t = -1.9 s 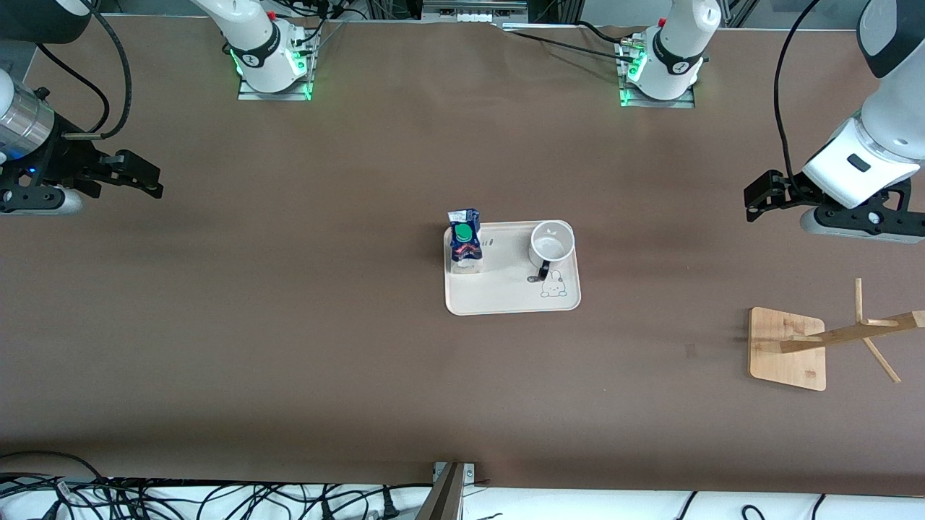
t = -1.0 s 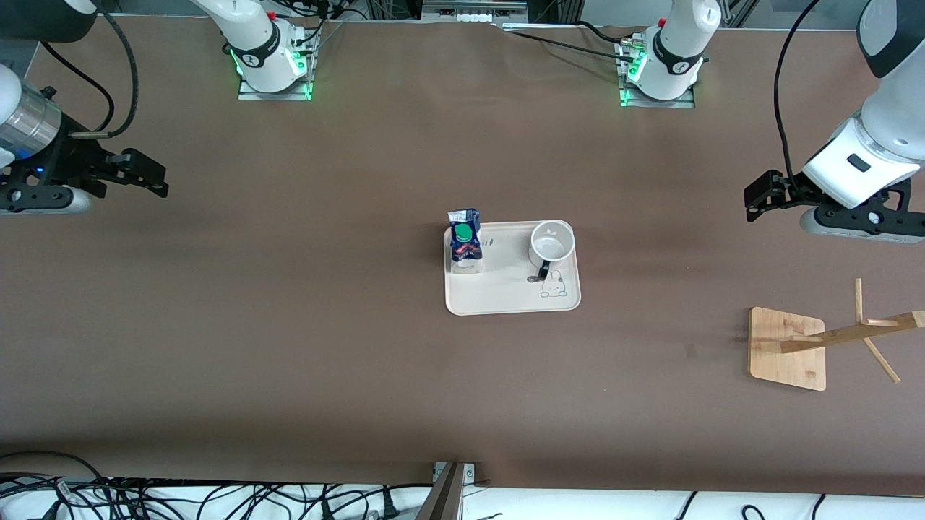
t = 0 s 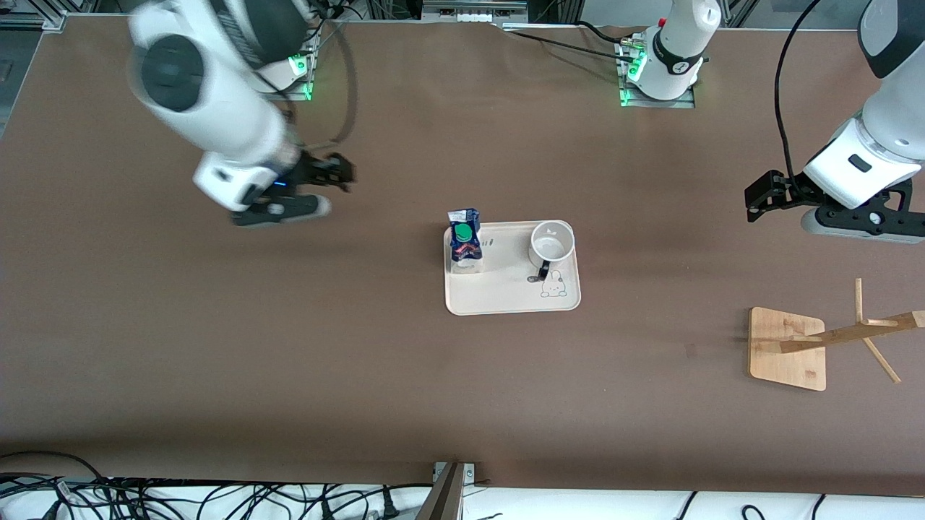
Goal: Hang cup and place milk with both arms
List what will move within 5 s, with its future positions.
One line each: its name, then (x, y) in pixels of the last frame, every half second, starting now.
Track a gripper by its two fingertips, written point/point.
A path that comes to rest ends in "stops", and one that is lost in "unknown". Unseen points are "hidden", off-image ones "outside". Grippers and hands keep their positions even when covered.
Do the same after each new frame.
blue and white milk carton: (465, 240) (465, 240) (465, 240) (465, 240) (464, 241) (443, 253) (357, 276) (271, 279) (235, 275) (241, 276) (243, 271)
robot's left gripper: (752, 217)/(813, 223) (752, 217)/(813, 223) (752, 217)/(813, 223) (752, 217)/(813, 223) (752, 217)/(813, 223) (752, 217)/(813, 223) (744, 209)/(804, 215) (640, 200)/(690, 217) (545, 221)/(587, 233) (509, 226)/(546, 234) (524, 234)/(542, 239)
robot's right gripper: (287, 195)/(338, 187) (412, 210)/(457, 206) (437, 220)/(480, 217) (439, 226)/(479, 223) (451, 228)/(471, 226) (443, 231)/(461, 230) (334, 263)/(354, 260) (216, 264)/(237, 261) (205, 263)/(225, 260) (206, 265)/(229, 261) (189, 268)/(232, 261)

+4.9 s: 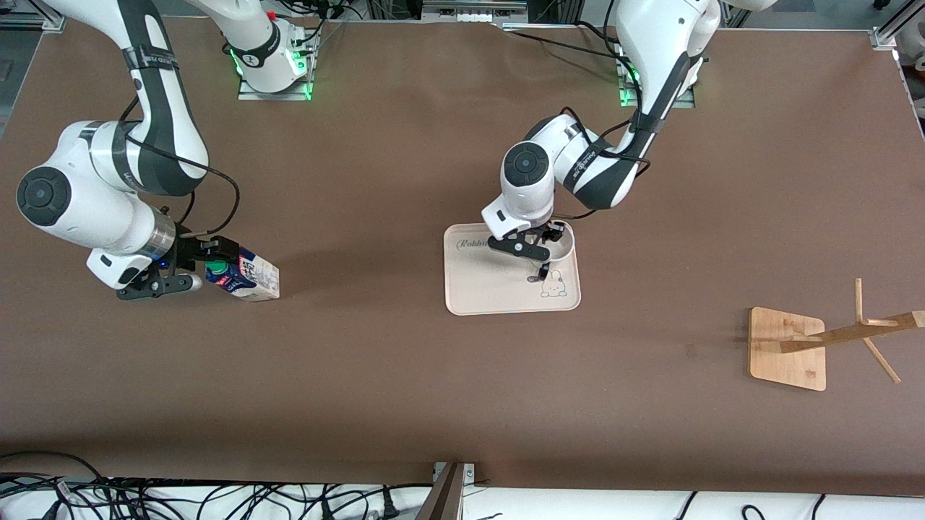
white smiley cup: (551, 246) (556, 251) (613, 275) (712, 304) (772, 311) (802, 305) (832, 300) (846, 307) (844, 322) (845, 324) (846, 332)
robot's left gripper: (520, 233)/(544, 239) (530, 242)/(532, 242) (576, 266)/(579, 266) (698, 310)/(701, 309) (763, 294)/(767, 294) (798, 287)/(801, 287) (829, 289)/(832, 288) (829, 291)/(832, 290) (820, 292)/(840, 290) (780, 274)/(834, 275) (738, 251)/(794, 258)
robot's right gripper: (194, 266)/(234, 260) (155, 255)/(202, 247) (84, 206)/(141, 196) (98, 207)/(154, 197) (99, 210)/(154, 200) (93, 208)/(148, 198) (91, 208)/(147, 197) (86, 208)/(143, 197) stops

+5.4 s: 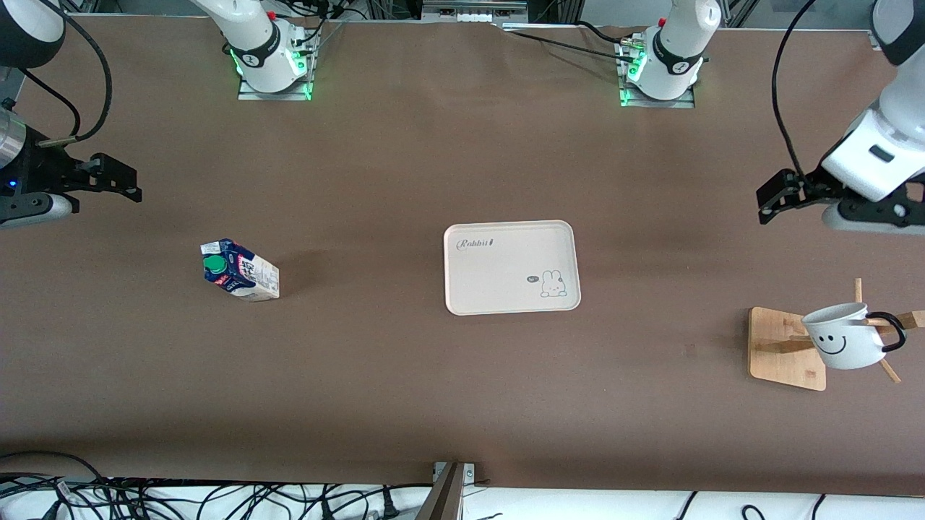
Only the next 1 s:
robot's left gripper: (763, 220)/(825, 223) (767, 198)/(827, 200) (762, 195)/(822, 201)

